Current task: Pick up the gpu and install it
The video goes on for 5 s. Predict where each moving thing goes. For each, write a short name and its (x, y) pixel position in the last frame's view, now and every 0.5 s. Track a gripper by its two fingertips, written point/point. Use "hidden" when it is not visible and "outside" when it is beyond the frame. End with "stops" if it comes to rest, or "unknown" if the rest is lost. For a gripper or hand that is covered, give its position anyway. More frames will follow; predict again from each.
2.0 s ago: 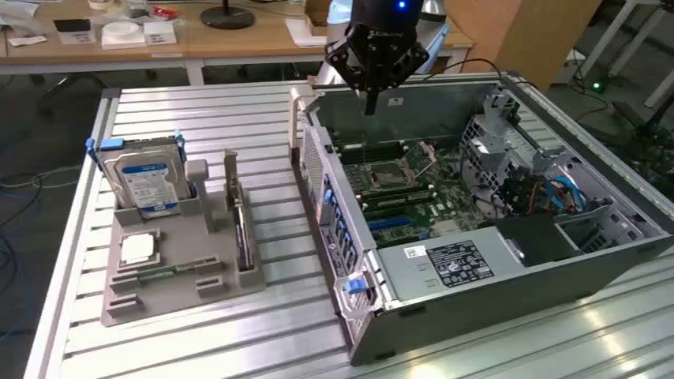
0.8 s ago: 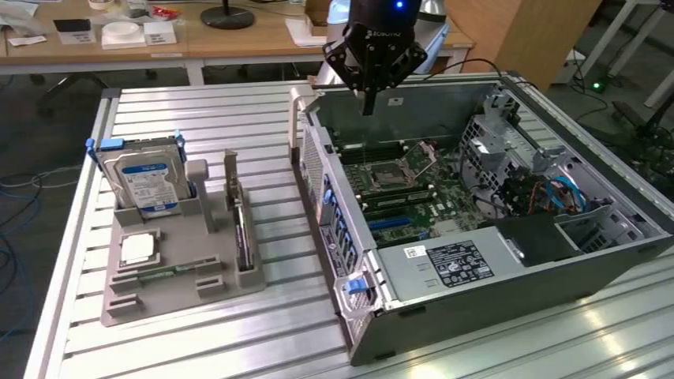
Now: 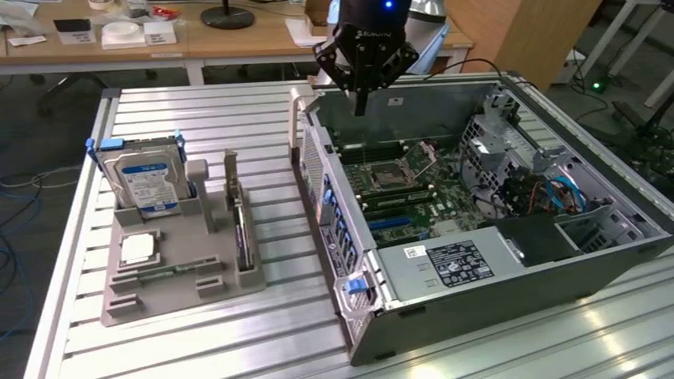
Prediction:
gripper: (355, 113)/(355, 113) (350, 113)/(349, 113) (343, 114)/(343, 114) (336, 115)/(336, 115) (329, 115)/(329, 115) (322, 116)/(322, 116) (315, 116)/(315, 116) (309, 117)/(308, 117) (302, 118)/(301, 118) (295, 118)/(294, 118) (288, 119)/(287, 119)

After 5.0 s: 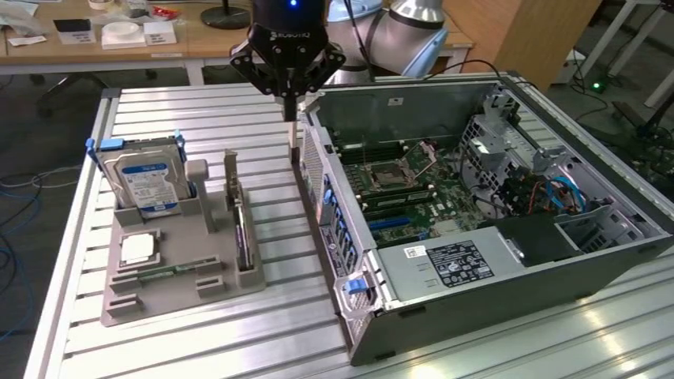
gripper: (288, 119)/(287, 119) (281, 119)/(280, 119) (272, 120)/(271, 120) (261, 122)/(261, 122) (252, 124)/(252, 124) (243, 125)/(243, 125) (234, 127)/(234, 127) (225, 129)/(224, 129) (218, 130)/(218, 130) stops

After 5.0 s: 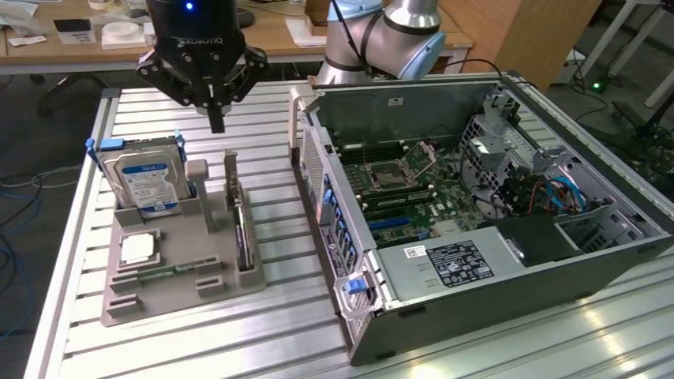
gripper: (218, 130)/(218, 130) (219, 130)/(217, 130) (227, 129)/(209, 131) (234, 128)/(201, 131) (238, 129)/(196, 133) (239, 133)/(197, 137) (239, 139)/(197, 143) (240, 144)/(198, 148) (241, 148)/(198, 153) (243, 151)/(197, 156) (244, 155)/(198, 162)

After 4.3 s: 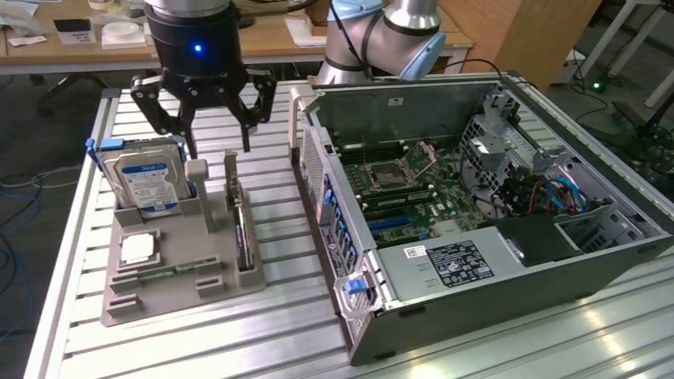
gripper: (243, 149)/(196, 155) (244, 153)/(197, 159) (244, 159)/(198, 165) (245, 167)/(199, 173) (246, 174)/(201, 181) (247, 179)/(202, 186) (247, 184)/(203, 191) (248, 188)/(204, 195) (249, 193)/(205, 200) (250, 196)/(208, 204) (251, 201)/(209, 208)

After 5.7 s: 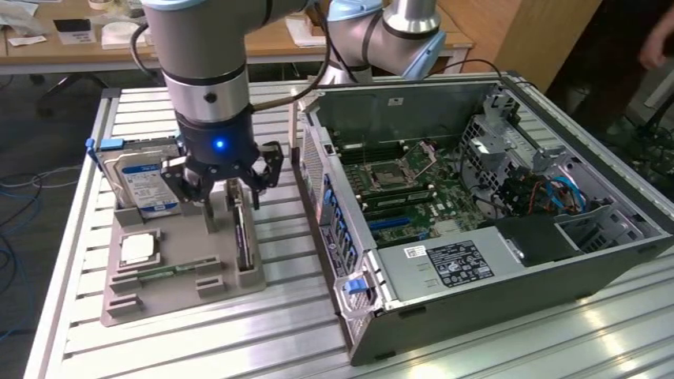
gripper: (253, 207)/(212, 214) (254, 211)/(213, 218) (255, 214)/(215, 222) (255, 217)/(216, 225) (256, 221)/(217, 228) (256, 224)/(218, 232) (256, 228)/(218, 235) (257, 230)/(219, 237) stops

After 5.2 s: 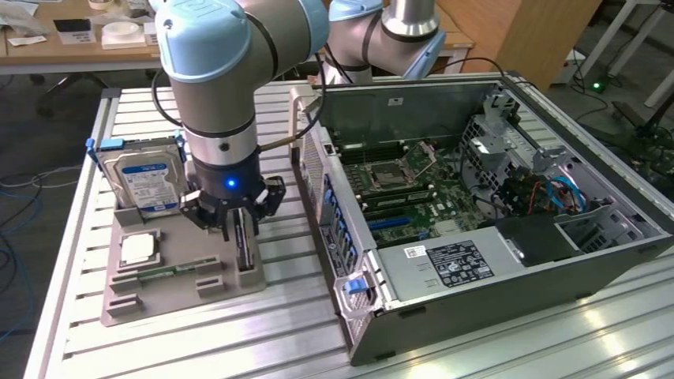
graphics card with metal bracket: (240, 221) (240, 221) (240, 221) (240, 221) (240, 221) (240, 221) (240, 220) (240, 219) (239, 213) (238, 205) (237, 199)
gripper: (254, 232)/(227, 237) (251, 233)/(229, 237) (250, 233)/(231, 237) (248, 234)/(233, 237) (247, 234)/(235, 236) (247, 234)/(235, 236) (247, 234)/(235, 236) (247, 233)/(234, 235) (246, 227)/(234, 230) (245, 221)/(232, 223) (244, 214)/(231, 217)

